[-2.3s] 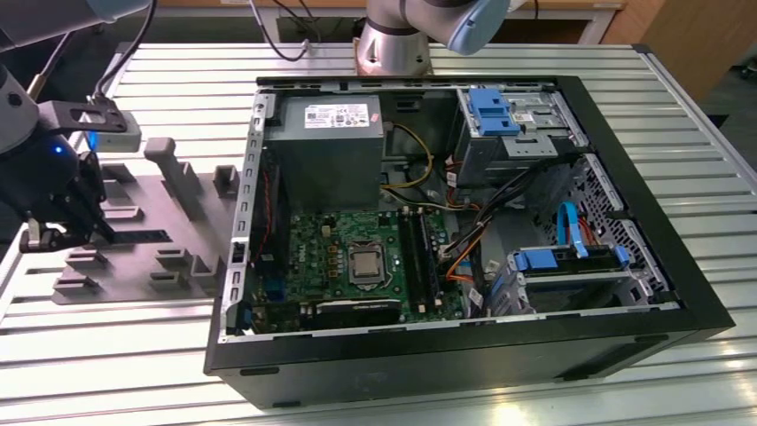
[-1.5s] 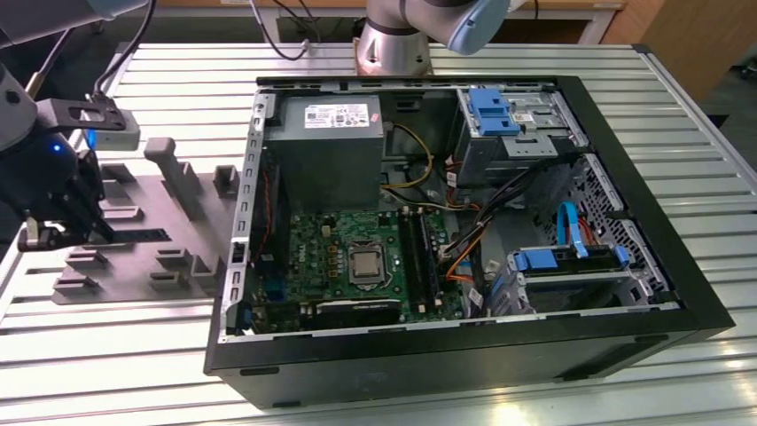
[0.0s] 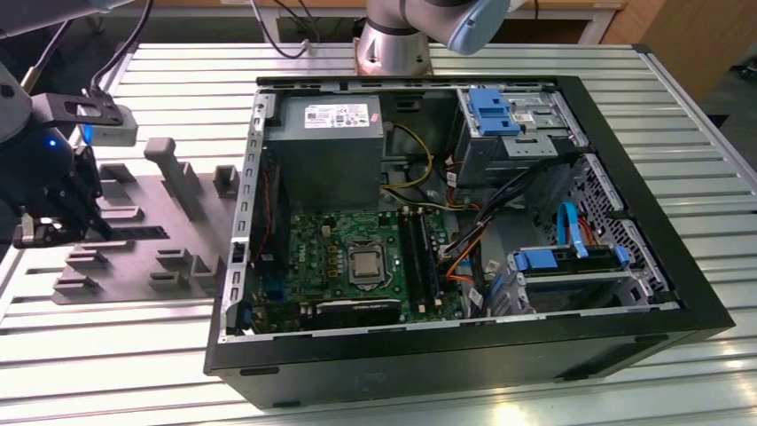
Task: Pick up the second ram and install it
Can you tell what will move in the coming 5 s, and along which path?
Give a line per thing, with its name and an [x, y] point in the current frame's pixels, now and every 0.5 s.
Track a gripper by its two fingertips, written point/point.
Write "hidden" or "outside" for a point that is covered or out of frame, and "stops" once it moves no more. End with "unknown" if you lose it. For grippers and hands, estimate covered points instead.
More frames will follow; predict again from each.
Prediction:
RAM stick: [108, 234] [106, 233] [106, 232] [104, 231] [103, 229] [102, 228] [101, 227] [100, 225] [99, 224] stops
gripper: [107, 240]/[106, 243] [106, 238]/[105, 242] [105, 237]/[104, 240] [103, 236]/[102, 239] [102, 235]/[101, 238] [101, 234]/[100, 237] [100, 233]/[99, 236] [99, 232]/[98, 235] [98, 230]/[96, 234] stops

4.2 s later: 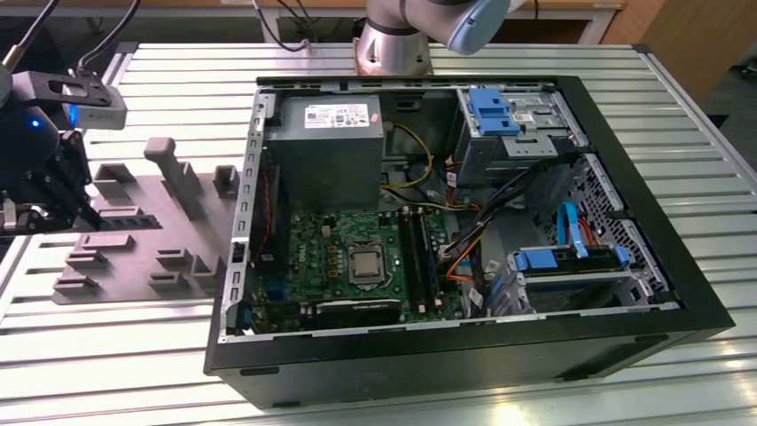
RAM stick: [98, 224] [97, 222] [94, 219] [92, 217] [92, 216] [91, 216] [90, 215] [89, 213] stops
gripper: [97, 230]/[96, 233] [95, 228]/[94, 231] [93, 226]/[91, 229] [90, 223]/[89, 226] [90, 223]/[88, 226] [89, 222]/[87, 225] [87, 221]/[86, 224] [86, 219]/[85, 222] stops

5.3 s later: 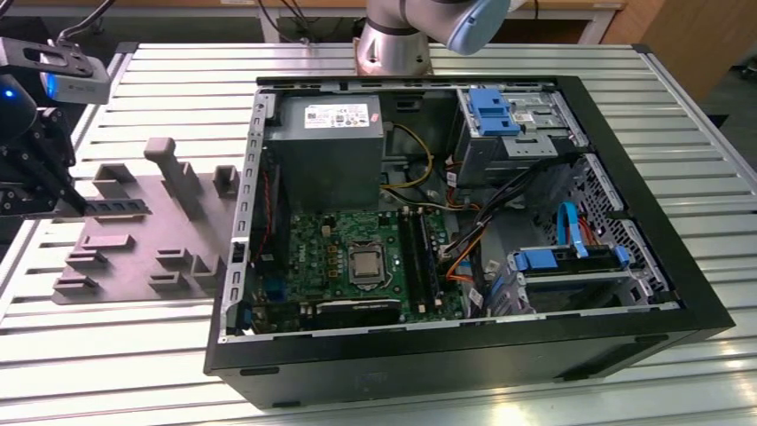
RAM stick: [85, 209] [84, 208] [84, 207] [83, 206] [82, 205] [81, 204] [80, 203] [78, 200] [75, 196] [69, 191] [63, 186]
gripper: [82, 215]/[81, 218] [81, 214]/[80, 218] [80, 214]/[79, 217] [79, 213]/[78, 216] [78, 211]/[77, 215] [77, 210]/[75, 213] [76, 209]/[74, 213] [74, 208]/[73, 211] [70, 204]/[69, 207] [66, 200]/[65, 203] [61, 194]/[59, 198]

